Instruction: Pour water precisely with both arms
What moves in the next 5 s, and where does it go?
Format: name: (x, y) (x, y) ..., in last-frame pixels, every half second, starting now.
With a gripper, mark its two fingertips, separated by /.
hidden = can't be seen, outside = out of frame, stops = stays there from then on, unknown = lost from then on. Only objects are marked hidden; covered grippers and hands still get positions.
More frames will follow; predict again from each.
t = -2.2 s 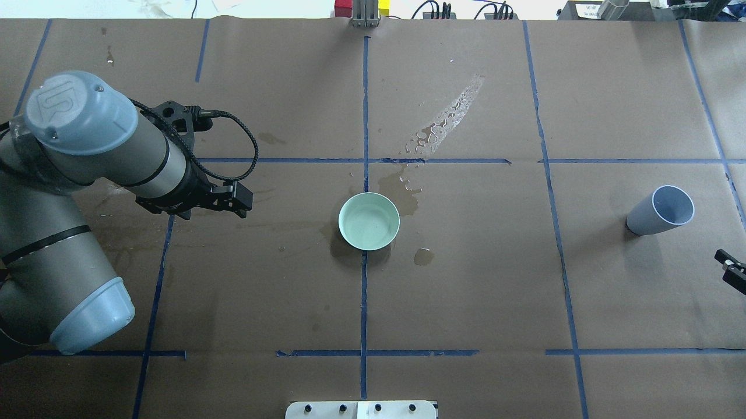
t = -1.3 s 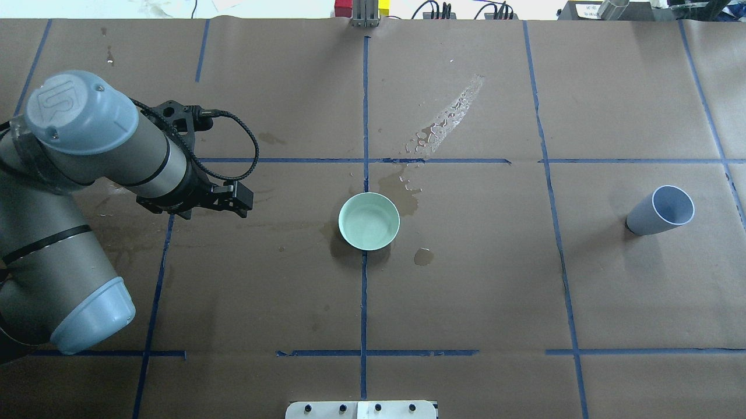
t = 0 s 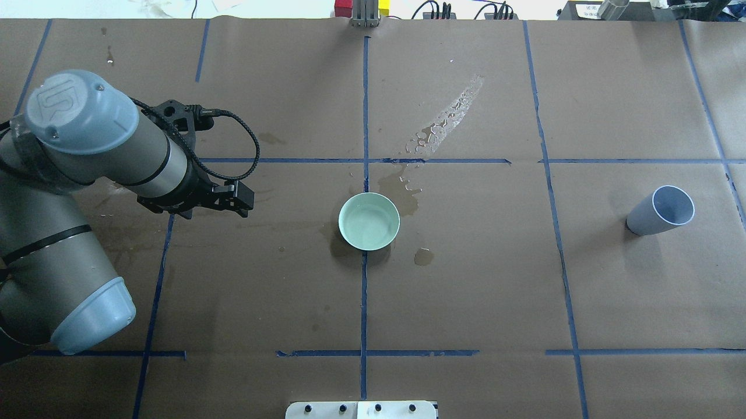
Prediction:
mint green bowl: (368, 221) (368, 221) (368, 221) (368, 221) (368, 221) (368, 221) (370, 222) (361, 215) (329, 192) (260, 184) (174, 182)
robot's left gripper: (192, 212)/(243, 211) (193, 212)/(244, 211) (220, 211)/(271, 206) (277, 217)/(323, 209) (309, 227)/(351, 215) (321, 237)/(358, 225) (340, 233)/(345, 231) (341, 228)/(342, 228) (311, 203)/(312, 202) (239, 183)/(240, 183) (151, 175)/(152, 175)

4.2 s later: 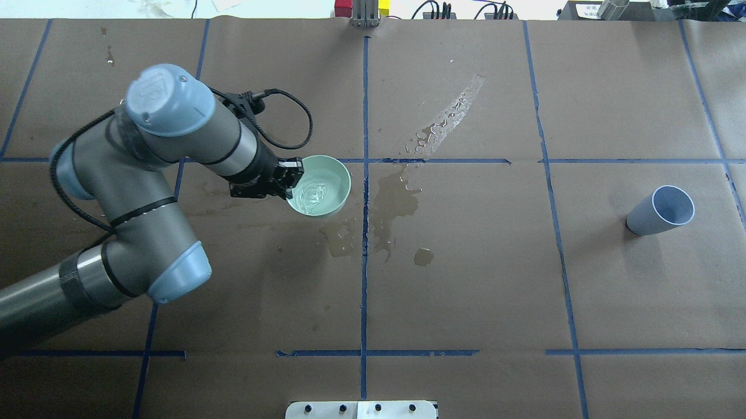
mint green bowl: (318, 185) (232, 183) (145, 182) (72, 186) (39, 199) (40, 200) (49, 202) (62, 210) (75, 218) stops
robot's left gripper: (289, 195)/(290, 195) (211, 179)/(212, 179) (119, 175)/(120, 175) (35, 182)/(36, 182) (7, 197)/(8, 197) (13, 198)/(14, 198) (37, 208)/(38, 208) (42, 214)/(47, 214) (38, 206)/(62, 205) (9, 188)/(46, 189) outside

